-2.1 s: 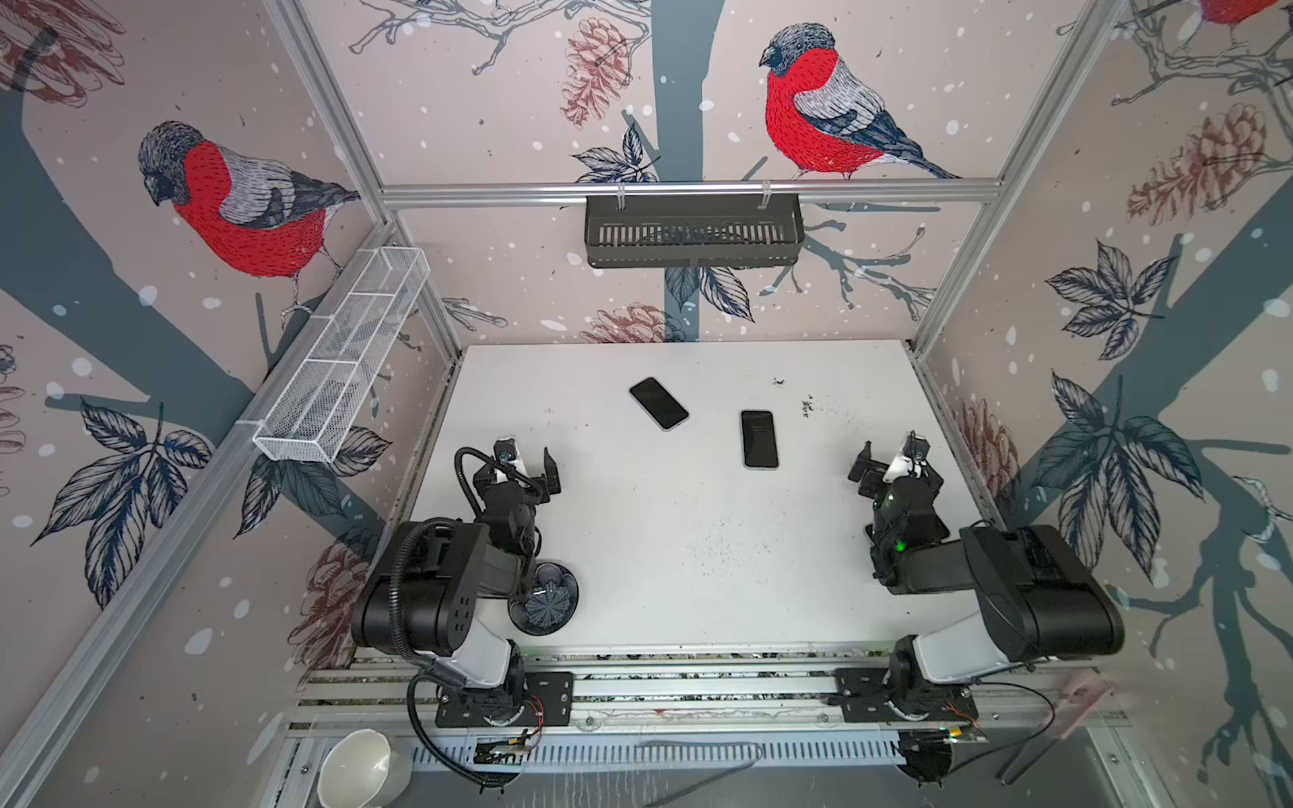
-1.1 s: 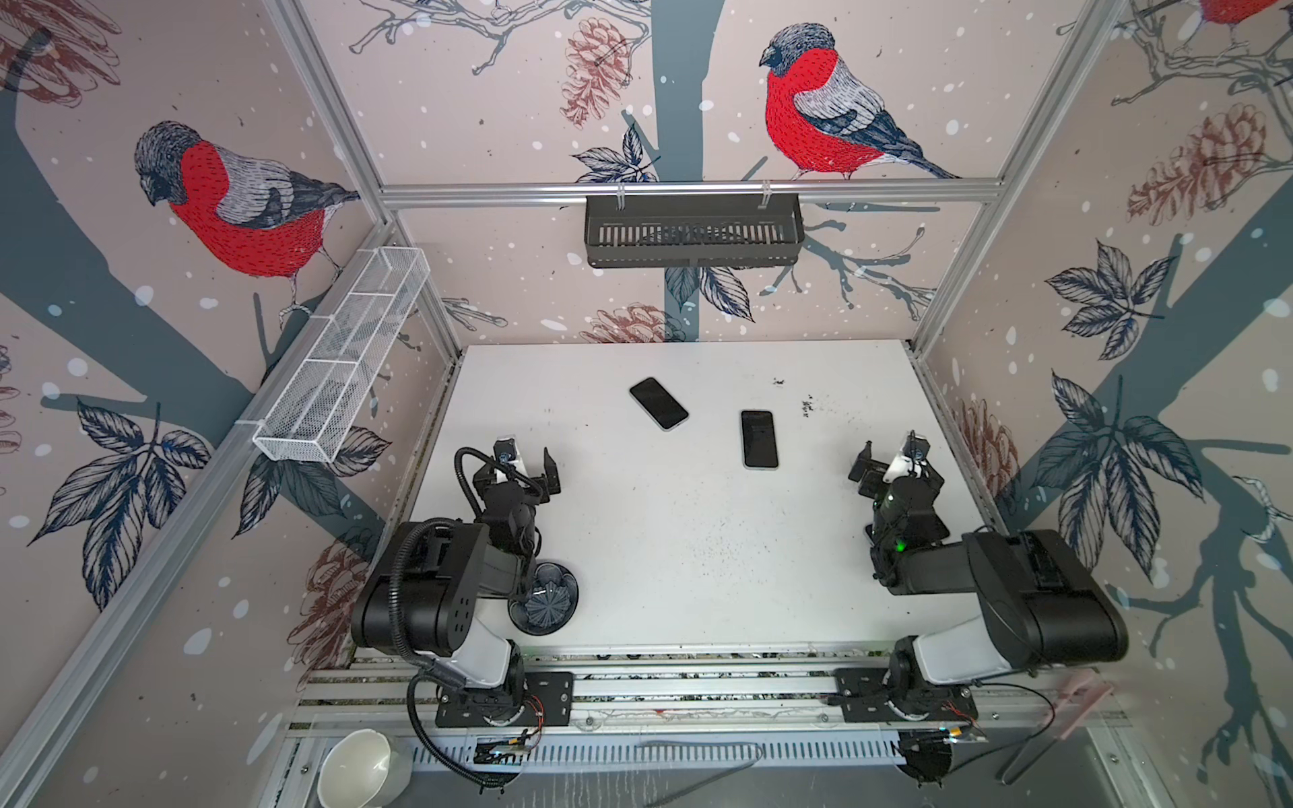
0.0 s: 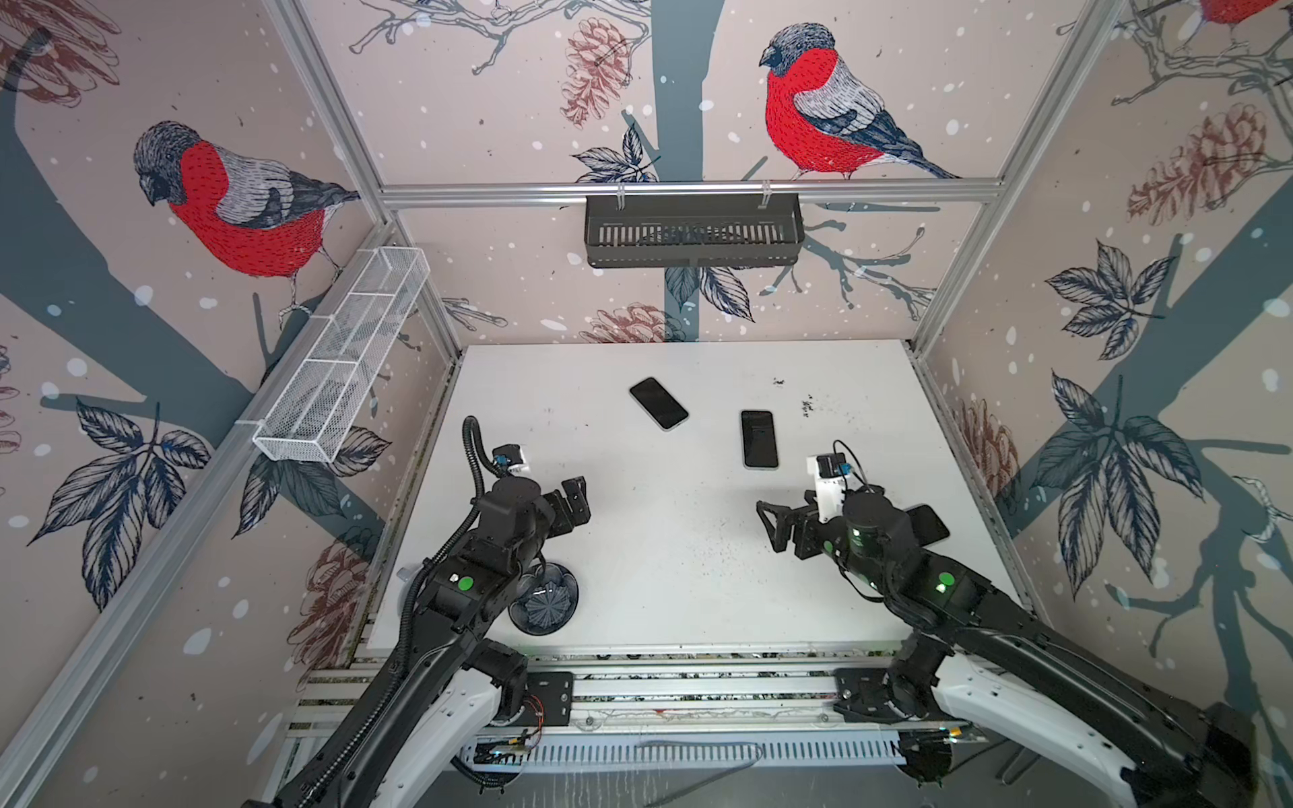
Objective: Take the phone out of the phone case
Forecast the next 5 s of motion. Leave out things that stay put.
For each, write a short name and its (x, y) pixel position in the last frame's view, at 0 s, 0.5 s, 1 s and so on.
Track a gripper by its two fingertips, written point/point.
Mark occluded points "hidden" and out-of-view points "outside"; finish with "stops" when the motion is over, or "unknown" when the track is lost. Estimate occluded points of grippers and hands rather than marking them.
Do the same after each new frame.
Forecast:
black smartphone: (760, 438) (760, 438) (760, 438) (760, 438) (760, 440) (762, 447) (762, 451) (756, 446) (750, 442) (744, 447) (735, 460)
light blue phone case: (760, 438) (760, 438) (760, 438) (760, 438) (760, 440) (762, 447) (762, 451) (756, 446) (750, 442) (744, 447) (735, 460)
robot's left gripper: (532, 495)/(582, 480) (573, 494)/(624, 491) (600, 494)/(650, 500) (598, 502)/(648, 509) (598, 503)/(648, 510) (604, 504)/(653, 510) (623, 501)/(668, 504) (638, 497)/(681, 500) (670, 486)/(709, 491) (693, 468)/(728, 473) (709, 456)/(733, 454)
robot's right gripper: (758, 505)/(800, 495) (762, 485)/(809, 485) (737, 460)/(780, 459) (740, 458)/(782, 458) (744, 452)/(779, 452) (750, 455)/(780, 455) (755, 465)/(786, 465) (746, 465)/(778, 464) (738, 468)/(770, 464) (730, 477)/(763, 469) (726, 494)/(758, 482)

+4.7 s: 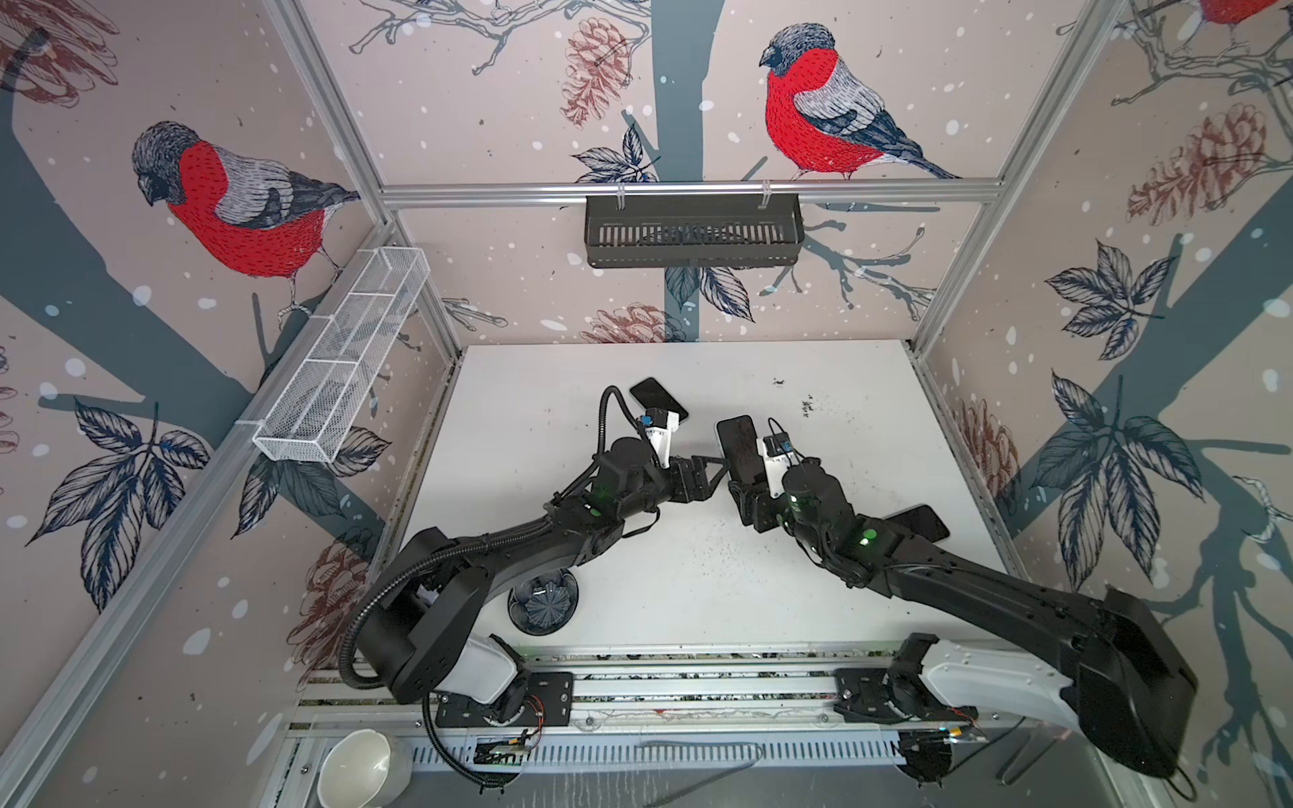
black smartphone: (741, 450) (731, 467) (730, 473) (722, 474) (707, 462) (697, 440) stops
light blue phone case: (741, 450) (731, 467) (730, 473) (722, 474) (707, 462) (697, 440) stops
robot's left gripper: (696, 463)/(728, 464) (710, 455)/(728, 454) (716, 455)/(725, 454) (720, 457)/(723, 456) (680, 433)/(683, 432) (672, 409)/(674, 408) stops
robot's right gripper: (730, 482)/(763, 473) (722, 500)/(753, 486) (718, 510)/(748, 495) (718, 514)/(748, 498) (714, 511)/(751, 489) (716, 518)/(743, 494) (736, 503)/(745, 483) (726, 500)/(726, 490) (721, 497)/(720, 491) (717, 494)/(717, 494) (710, 490)/(710, 489)

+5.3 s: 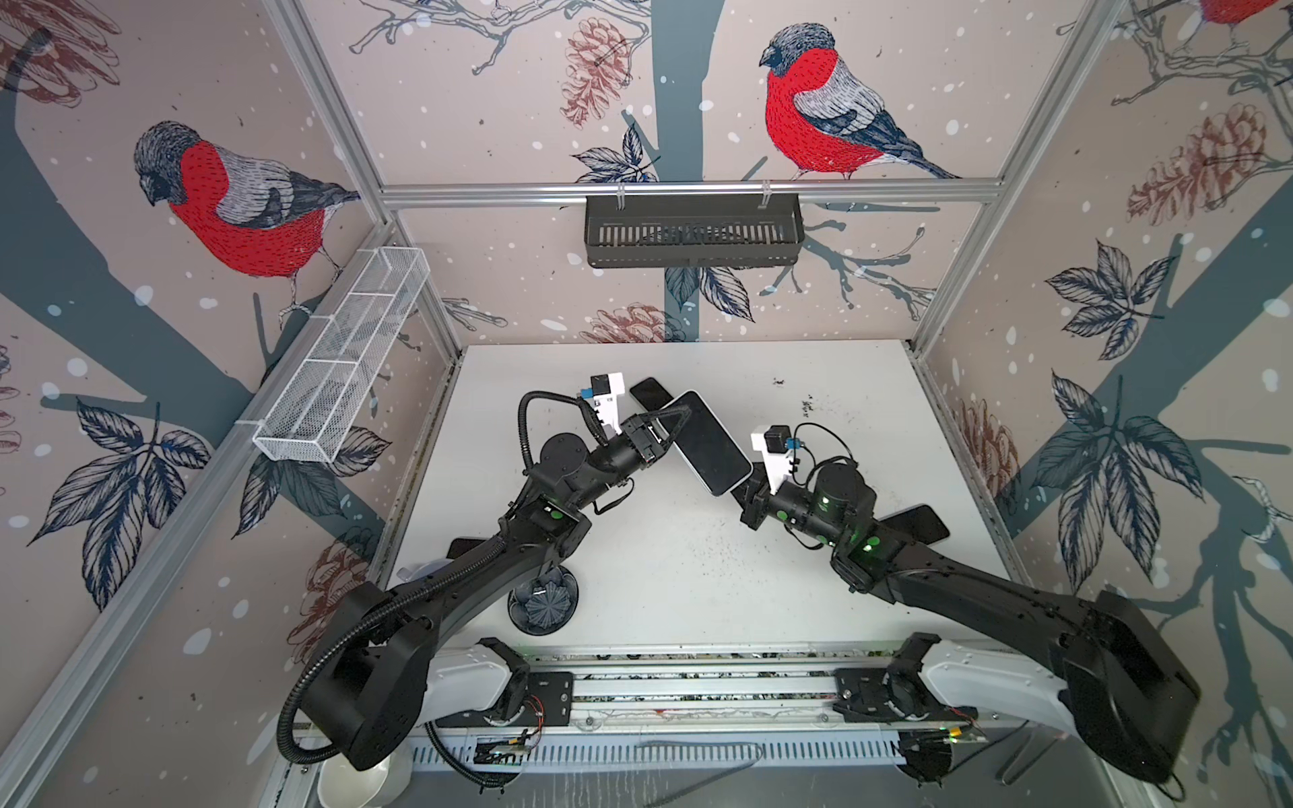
black smartphone: (709, 444) (691, 440) (682, 461) (673, 481) (675, 485) (675, 485) (675, 488) (675, 483) (676, 474) (678, 464) (683, 451)
light blue phone case: (709, 444) (691, 440) (682, 461) (673, 481) (675, 485) (675, 485) (675, 486) (675, 482) (676, 473) (678, 464) (683, 451)
robot's left gripper: (686, 409)/(687, 408) (684, 402)/(687, 402) (686, 428)/(688, 432) (681, 453)/(683, 459) (682, 458)/(684, 464) (682, 457)/(683, 463) (681, 458)/(683, 464) (691, 462)/(692, 467) (693, 452)/(694, 456) (685, 420)/(687, 422) (685, 404)/(687, 404)
robot's right gripper: (713, 468)/(714, 467) (746, 482)/(784, 453) (724, 497)/(754, 456) (701, 530)/(710, 484) (693, 531)/(694, 492) (691, 529)/(691, 501) (688, 521)/(687, 507) (686, 527)/(685, 522) (687, 492)/(693, 472) (728, 468)/(756, 442) (723, 500)/(736, 476)

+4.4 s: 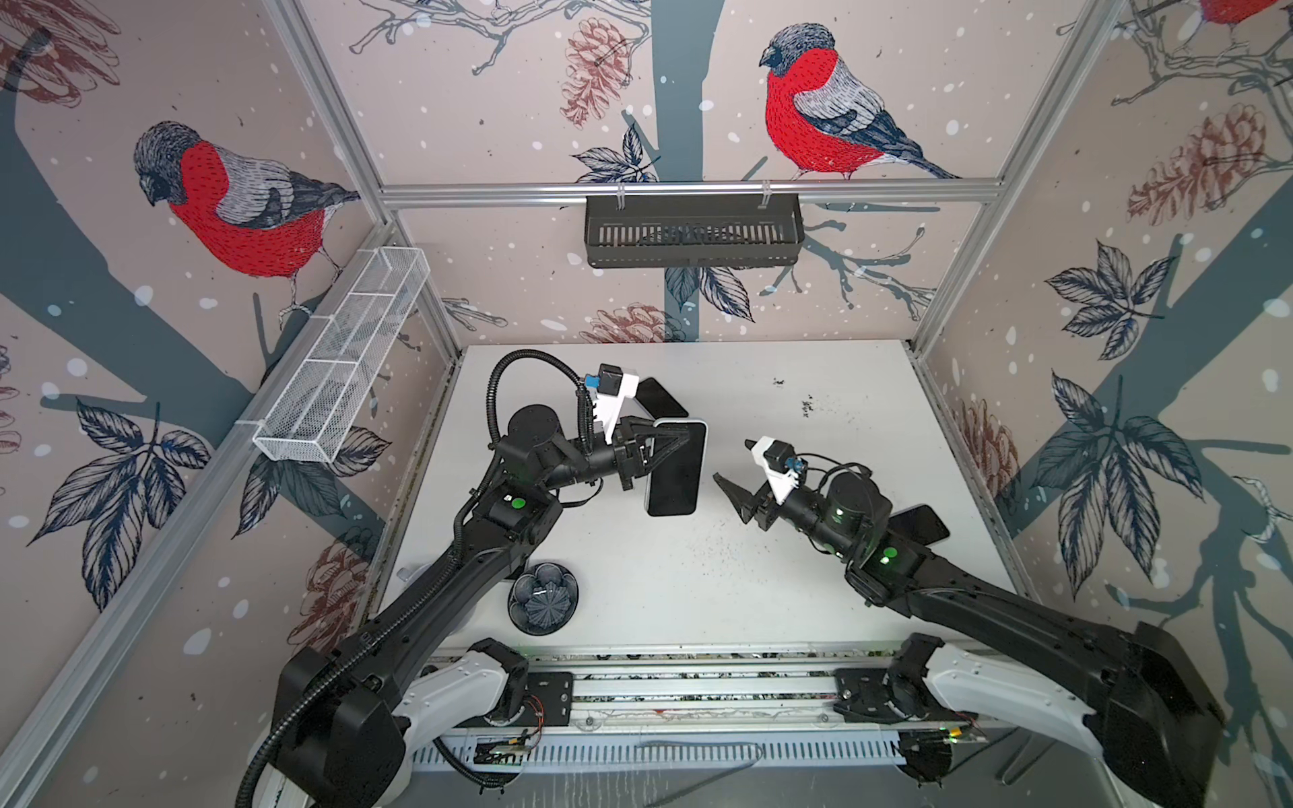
black smartphone: (677, 467) (682, 453) (687, 440) (687, 442) (688, 442) (693, 445) (701, 457) (705, 468) (714, 477) (725, 482) (729, 487)
light blue phone case: (677, 467) (682, 453) (687, 440) (687, 442) (688, 442) (693, 445) (701, 457) (705, 468) (714, 478) (726, 485) (731, 489)
robot's left gripper: (686, 430)/(688, 434) (686, 405)/(687, 405) (684, 399)/(684, 399) (684, 400)/(684, 400) (685, 401)/(685, 401) (690, 403)/(690, 403) (697, 412)/(698, 412) (699, 424)/(704, 422) (686, 426)/(711, 422) (707, 453)/(754, 483) (719, 489)/(755, 530)
robot's right gripper: (716, 475)/(744, 445) (728, 489)/(743, 464) (716, 511)/(724, 487) (711, 506)/(718, 483) (708, 497)/(714, 477) (711, 491)/(715, 473) (714, 485)/(715, 477) (716, 493)/(716, 493) (731, 504)/(731, 505) (740, 505)/(741, 505) (742, 506)/(743, 507)

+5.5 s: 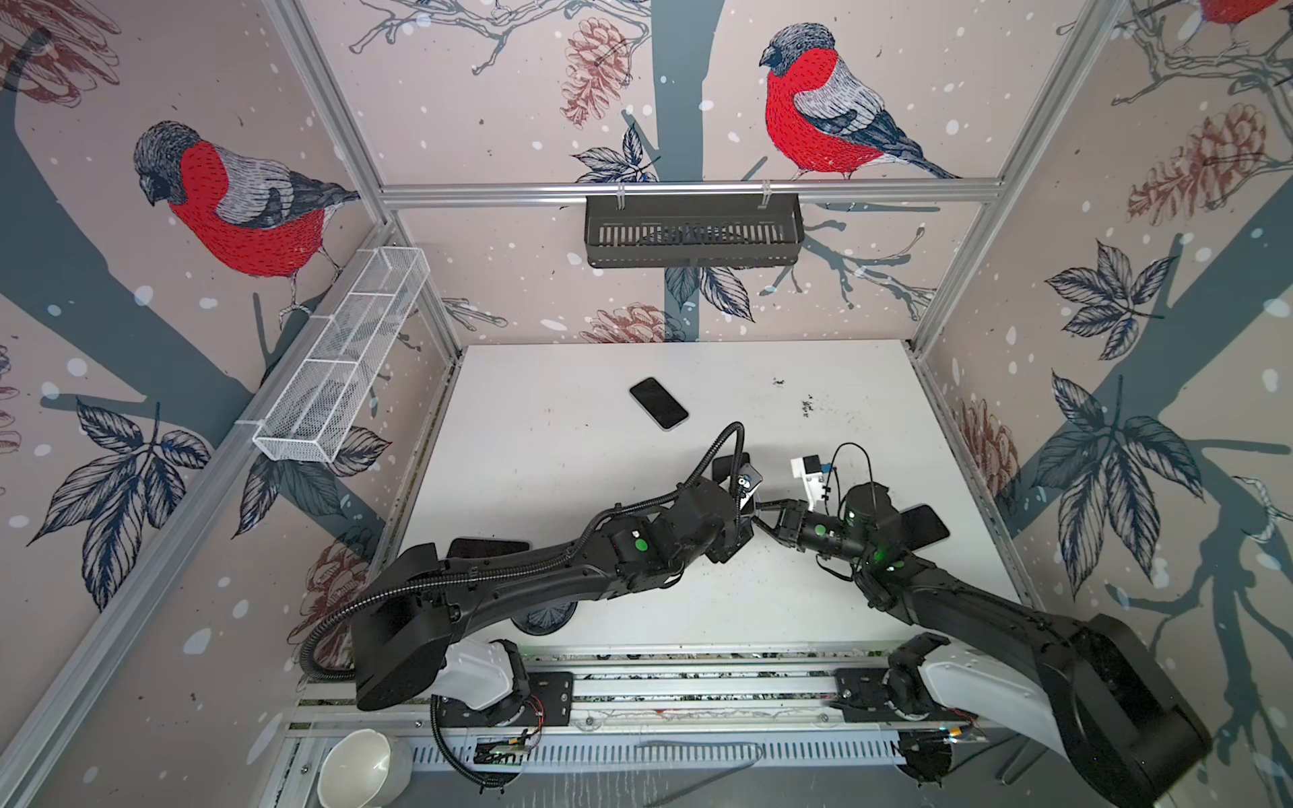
black smartphone: (731, 491) (731, 499) (726, 501) (712, 506) (704, 510) (695, 514) (689, 512) stops
robot's left gripper: (715, 485)/(746, 518) (729, 497)/(740, 510) (733, 506)/(737, 510) (707, 487)/(710, 491) (696, 506)/(698, 510) (698, 521)/(700, 524) (693, 520)/(705, 549) (693, 515)/(717, 561) (673, 502)/(718, 540) (659, 503)/(708, 535) (657, 505)/(708, 536)
robot's right gripper: (744, 509)/(744, 509) (744, 512)/(744, 513) (743, 517)/(743, 517) (750, 530)/(750, 531) (760, 527)/(761, 527) (758, 532)/(759, 532) (756, 538)/(757, 538) (756, 536)/(757, 537) (753, 535)/(754, 535) (732, 530)/(733, 531) (717, 513)/(738, 526)

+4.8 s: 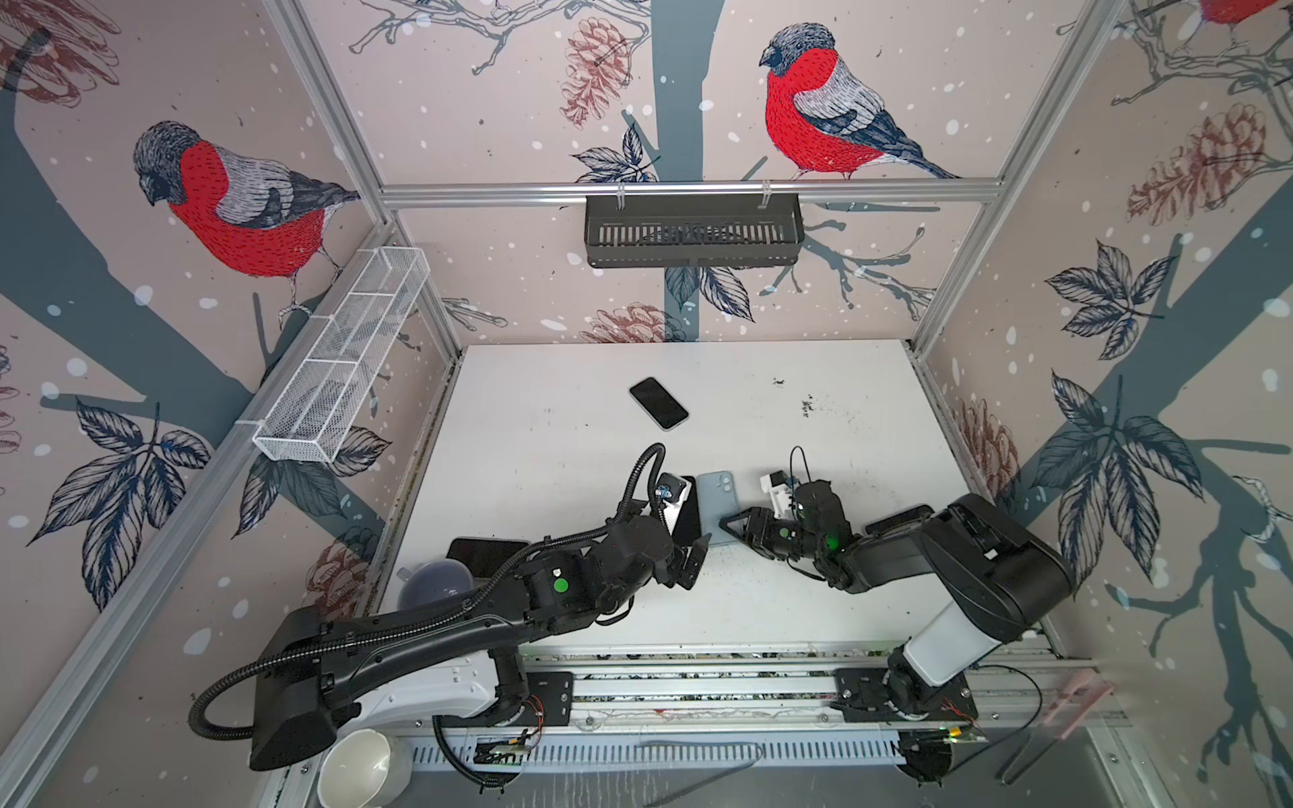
robot's left gripper: (657, 505)/(708, 535) (657, 507)/(708, 536) (651, 513)/(701, 540) (642, 521)/(692, 546) (642, 526)/(691, 552) (640, 530)/(687, 555) stops
robot's right gripper: (722, 521)/(733, 529) (728, 518)/(756, 529) (726, 519)/(757, 528) (708, 515)/(738, 522) (758, 484)/(793, 495) (852, 483)/(893, 512) (878, 504)/(915, 543) (884, 513)/(917, 555) (894, 502)/(929, 541) (897, 502)/(938, 536) (891, 495)/(926, 522)

